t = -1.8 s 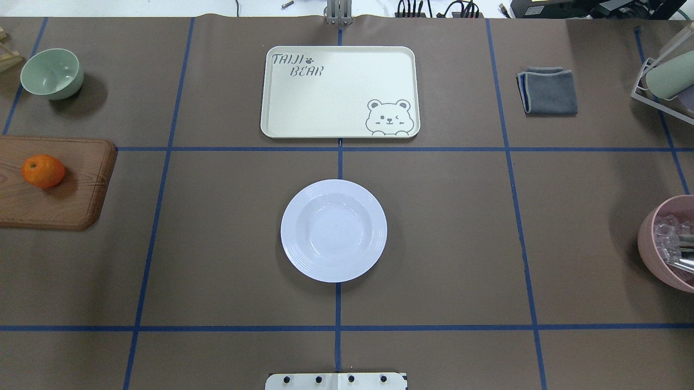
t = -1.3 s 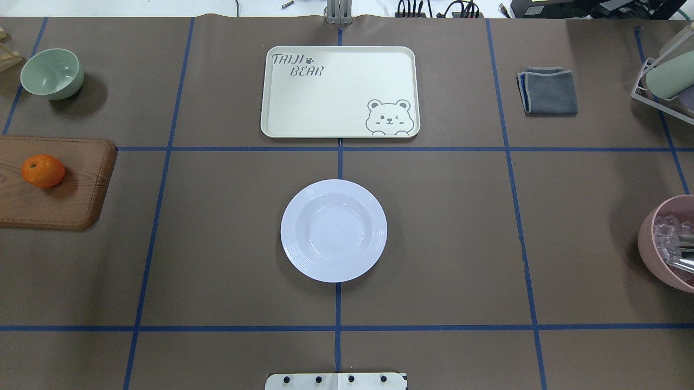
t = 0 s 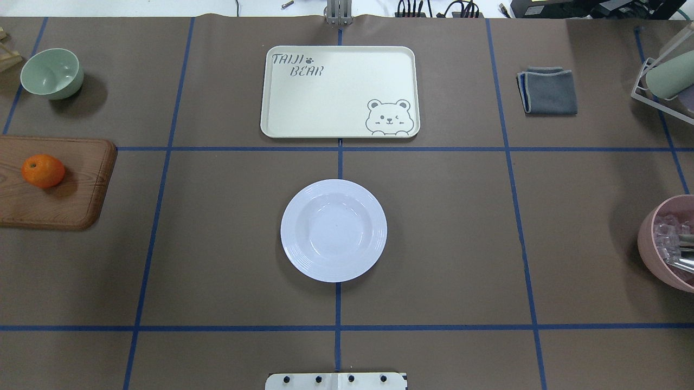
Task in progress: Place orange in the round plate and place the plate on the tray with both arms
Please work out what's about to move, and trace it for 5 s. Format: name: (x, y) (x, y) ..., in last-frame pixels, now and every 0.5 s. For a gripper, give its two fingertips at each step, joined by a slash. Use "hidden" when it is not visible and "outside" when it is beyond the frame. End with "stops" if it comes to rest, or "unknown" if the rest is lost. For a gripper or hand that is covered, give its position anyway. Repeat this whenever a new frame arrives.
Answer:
orange: (43, 171) (43, 171) (43, 171) (43, 171) (43, 171) (43, 171) (43, 171) (45, 171) (62, 154) (130, 143) (226, 139)
robot's left gripper: outside outside/(2, 143) outside/(40, 159) (15, 162)/(55, 165) (18, 164)/(58, 167) (18, 165)/(57, 168) (23, 164)/(62, 168) (27, 165)/(62, 168) (43, 159)/(73, 161) (97, 116)/(130, 116) (213, 139)/(246, 132)

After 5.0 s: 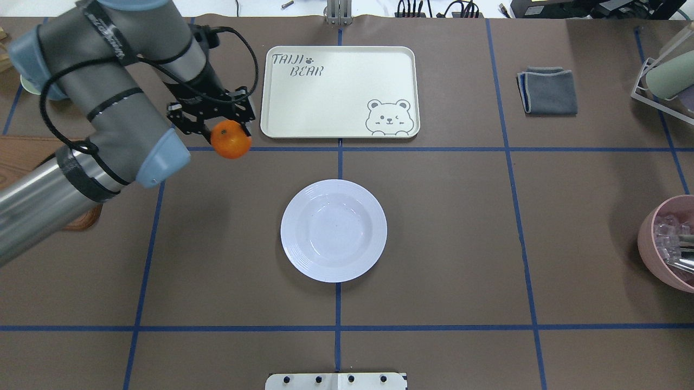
orange: (230, 139) (295, 192) (325, 218) (321, 222) (319, 226) (324, 229) stops
robot's left gripper: (217, 140)/(249, 133) (280, 194)/(312, 186) (310, 216)/(341, 209) (312, 219)/(342, 213) (302, 222)/(334, 216) (302, 210)/(344, 201) (243, 160)/(287, 150) (140, 105)/(185, 101) (68, 80)/(116, 79) (57, 78)/(106, 78) (54, 76)/(103, 76)
robot's right gripper: outside outside outside outside outside outside outside (583, 129)/(619, 135) (469, 150)/(502, 164) (424, 168)/(452, 183) (389, 198)/(415, 213)

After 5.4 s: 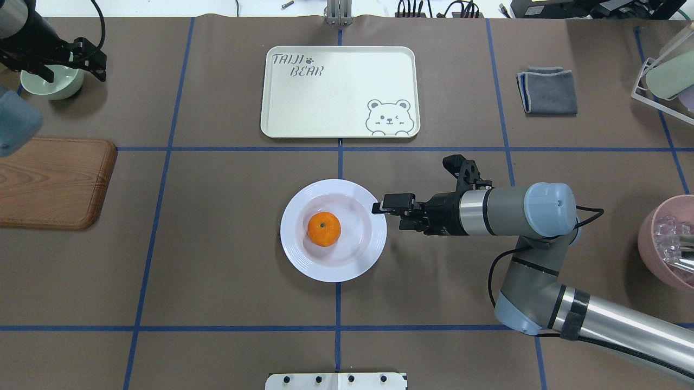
orange: (324, 229) (324, 229) (324, 229) (324, 229) (322, 228) (318, 227) (307, 222) (297, 215) (288, 200) (296, 154) (304, 107)
round white plate: (334, 231) (334, 231) (334, 231) (334, 231) (331, 230) (326, 230) (318, 226) (309, 222) (299, 211) (307, 165) (312, 118)
robot's right gripper: (370, 211)/(396, 226) (364, 214)/(389, 229) (357, 215)/(382, 229) (353, 217)/(378, 231) (345, 216)/(372, 230) (342, 215)/(367, 230) (341, 215)/(355, 225) (341, 215)/(344, 217) (332, 207)/(334, 209) (343, 166)/(345, 168) (340, 102)/(342, 104)

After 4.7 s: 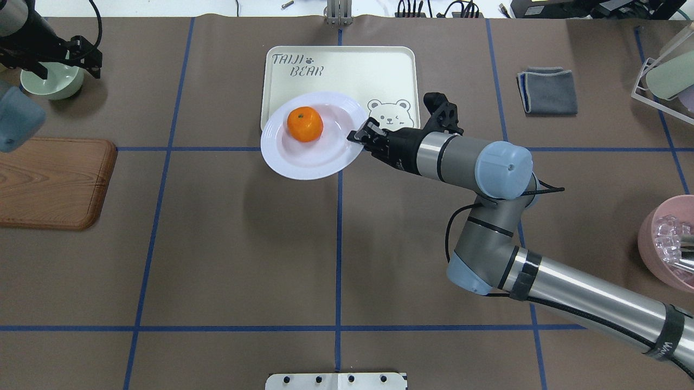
orange: (305, 124) (303, 91) (320, 71) (325, 68) (328, 71) (333, 75) stops
round white plate: (314, 135) (310, 102) (325, 80) (330, 75) (332, 79) (336, 85) stops
robot's left gripper: (47, 73)/(96, 73) (47, 74)/(96, 74) (49, 71)/(98, 71) (47, 68)/(96, 68) (47, 68)/(96, 68) (47, 67)/(96, 68) (45, 70)/(94, 70) (21, 81)/(70, 85) outside outside outside
robot's right gripper: (347, 134)/(349, 136) (340, 81)/(342, 84) (351, 79)/(353, 82) (354, 81)/(355, 83) (357, 81)/(365, 91) (399, 100)/(430, 117) (490, 94)/(527, 106) (630, 102)/(677, 100) outside outside outside

